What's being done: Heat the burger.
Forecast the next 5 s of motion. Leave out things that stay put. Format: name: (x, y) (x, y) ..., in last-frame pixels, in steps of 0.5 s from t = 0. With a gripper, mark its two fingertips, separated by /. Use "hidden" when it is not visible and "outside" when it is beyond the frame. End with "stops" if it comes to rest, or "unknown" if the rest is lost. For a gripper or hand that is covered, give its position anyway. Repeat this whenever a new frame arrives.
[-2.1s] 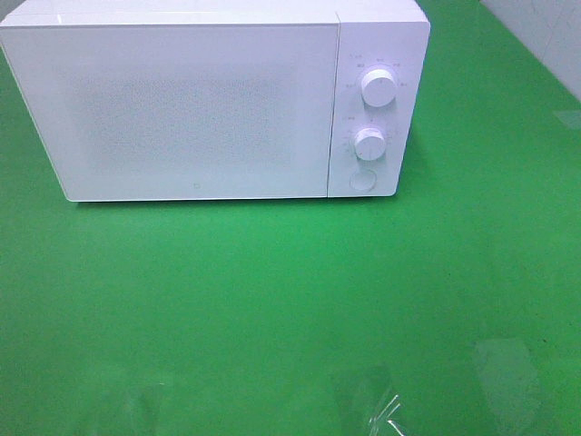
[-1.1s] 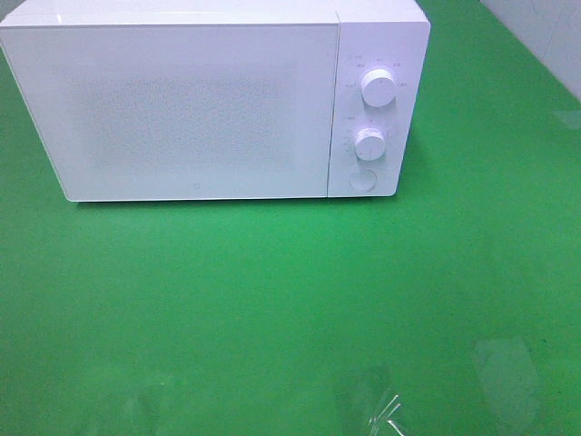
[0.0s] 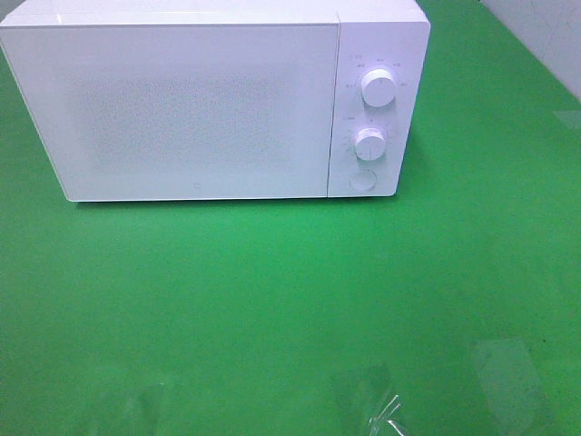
black robot gripper: outside outside outside (551, 142)/(556, 142) (476, 176)/(481, 176) (415, 197)/(420, 197) (400, 189)/(406, 189) (402, 190)/(405, 193) (404, 198)/(405, 203) (400, 209)/(400, 213) (384, 189)/(384, 193)

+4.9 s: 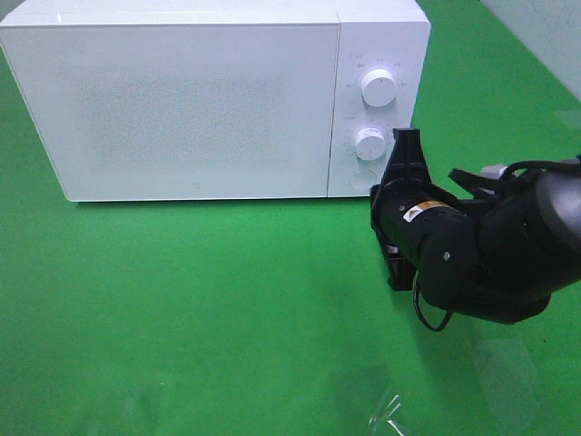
white microwave door: (178, 111) (178, 111) (178, 111) (178, 111) (178, 111) (158, 160) (90, 213) (62, 229) stops
black robot gripper: (386, 191)/(386, 195) (376, 182)/(376, 187) (366, 179)/(366, 183) (366, 179)/(366, 183) (363, 178)/(363, 183) (361, 177)/(361, 182) (361, 177)/(361, 182) (364, 176)/(364, 181) (365, 182)/(366, 187) (361, 188)/(363, 192) (371, 207)/(375, 209)

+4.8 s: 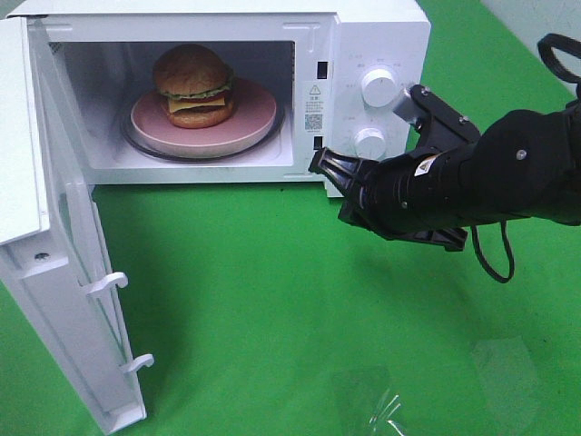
black robot gripper: (358, 192)/(361, 194) (392, 231)/(397, 231) (431, 220)/(428, 227) (408, 177)/(427, 223) (382, 143)/(412, 208) (365, 125)/(394, 191) (327, 115)/(352, 182) (284, 111)/(306, 176) (256, 115)/(276, 174) (238, 117)/(255, 172) (225, 119)/(240, 170)

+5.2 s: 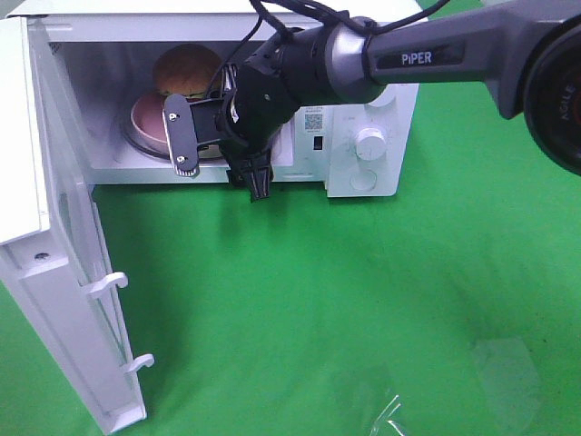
pink plate: (203, 117) (204, 117) (214, 120) (218, 124) (216, 127) (210, 129) (209, 135) (216, 145) (247, 157) (279, 169) (315, 184)
burger: (193, 86) (194, 86) (204, 89) (208, 93) (206, 96) (200, 95) (197, 98) (203, 104) (235, 111) (267, 119) (302, 130)
black robot gripper: (221, 120)/(235, 169) (221, 138)/(228, 163) (227, 148)/(230, 157) (232, 150)/(233, 158) (234, 155)/(236, 162) (235, 159)/(237, 167) (242, 167)/(244, 175) (259, 179)/(261, 187) (299, 191)/(302, 200) (340, 203)/(342, 212) (385, 219)/(388, 229)

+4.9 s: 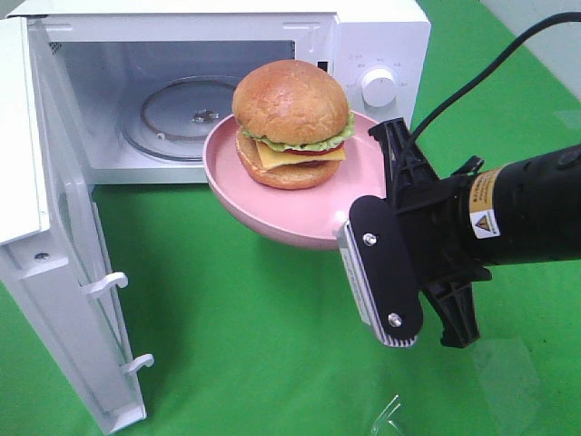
pink plate: (304, 178) (374, 201) (470, 214) (552, 214) (578, 208) hidden hidden hidden hidden hidden hidden
burger: (292, 124) (360, 148) (460, 162) (554, 169) hidden hidden hidden hidden hidden hidden hidden
black robot gripper: (372, 213)/(375, 223) (448, 238)/(451, 248) (546, 250)/(549, 260) outside outside outside outside outside (579, 332)/(579, 335) (572, 333)/(579, 331) (560, 334)/(579, 325)

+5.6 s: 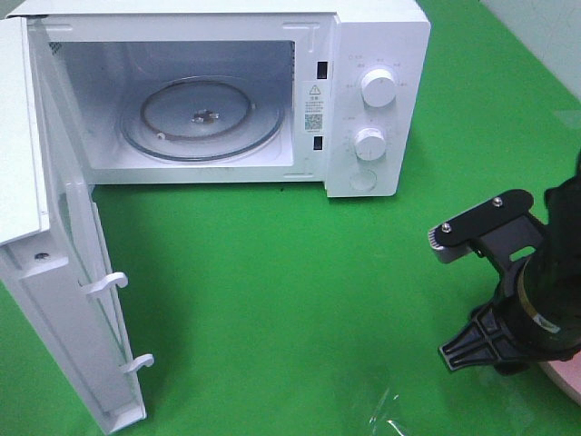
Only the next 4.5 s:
black robot gripper: (546, 336)/(579, 318) (556, 337)/(579, 316) (565, 338)/(579, 313) outside outside outside outside outside outside outside

